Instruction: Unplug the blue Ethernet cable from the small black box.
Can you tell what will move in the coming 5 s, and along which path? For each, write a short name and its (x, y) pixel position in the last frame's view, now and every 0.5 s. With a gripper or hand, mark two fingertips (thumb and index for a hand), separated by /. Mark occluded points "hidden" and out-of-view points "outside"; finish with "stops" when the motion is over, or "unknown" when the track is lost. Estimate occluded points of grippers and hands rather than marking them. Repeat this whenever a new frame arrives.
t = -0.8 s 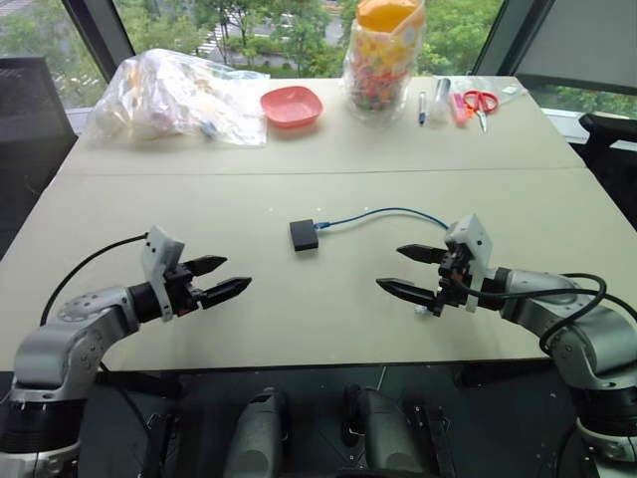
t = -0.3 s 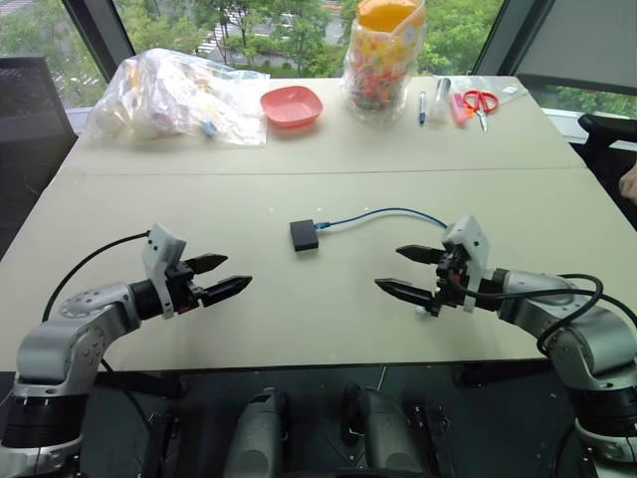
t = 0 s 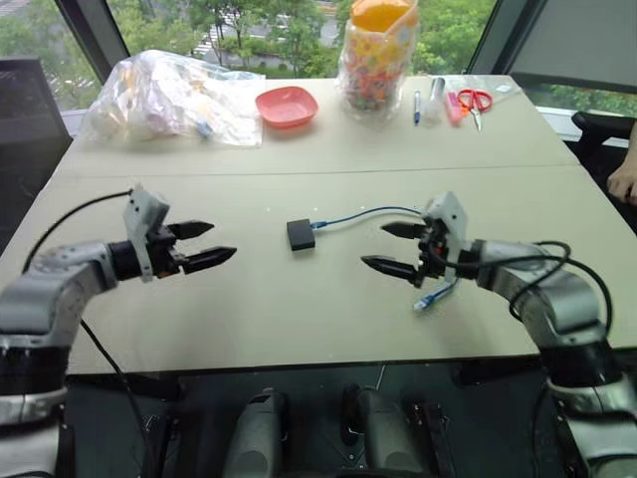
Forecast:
small black box: (301, 234) (294, 235) (295, 219) (298, 183) (289, 170) (287, 164) (288, 159) (297, 156) stops
blue Ethernet cable: (398, 246) (391, 245) (392, 240) (399, 225) (398, 216) (396, 212) (388, 200) (393, 195) stops
left gripper: (215, 226)/(238, 249) (220, 234)/(243, 258) (221, 222)/(243, 243) (244, 180)/(261, 195) (289, 167)/(296, 176) (288, 163)/(294, 170) (291, 162)/(294, 160) (300, 161)/(303, 157) stops
right gripper: (380, 227)/(360, 258) (335, 225)/(325, 244) (313, 208)/(310, 218) (318, 172)/(317, 179) (313, 157)/(311, 165) (316, 151)/(309, 174) (325, 144)/(322, 140) (321, 141)/(319, 133) (316, 144)/(314, 139) stops
human hand on the left: (609, 186)/(617, 198) (598, 183)/(607, 196) stops

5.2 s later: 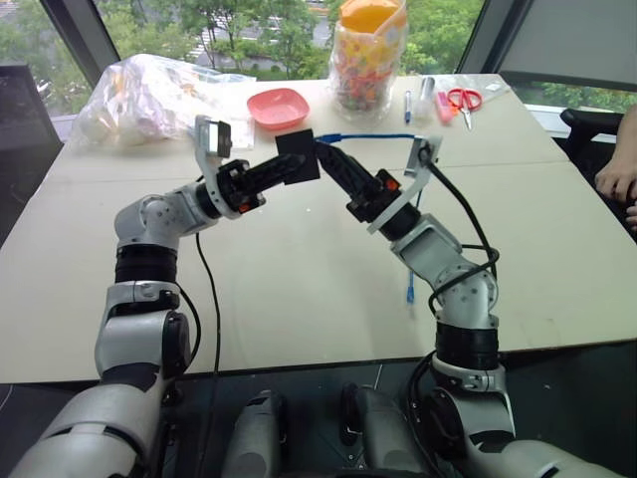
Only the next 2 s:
small black box: (298, 156) (301, 162) (267, 149) (304, 166) (321, 179)
blue Ethernet cable: (390, 193) (392, 194) (433, 204) (454, 218) (444, 232)
left gripper: (302, 161)/(305, 157) (305, 167)/(308, 163) (271, 156)/(274, 152) (304, 163)/(312, 174) (318, 176)/(327, 185)
right gripper: (317, 146)/(315, 141) (320, 143)/(317, 137) (380, 150)/(379, 144) (419, 183)/(414, 186) (411, 199)/(380, 216)

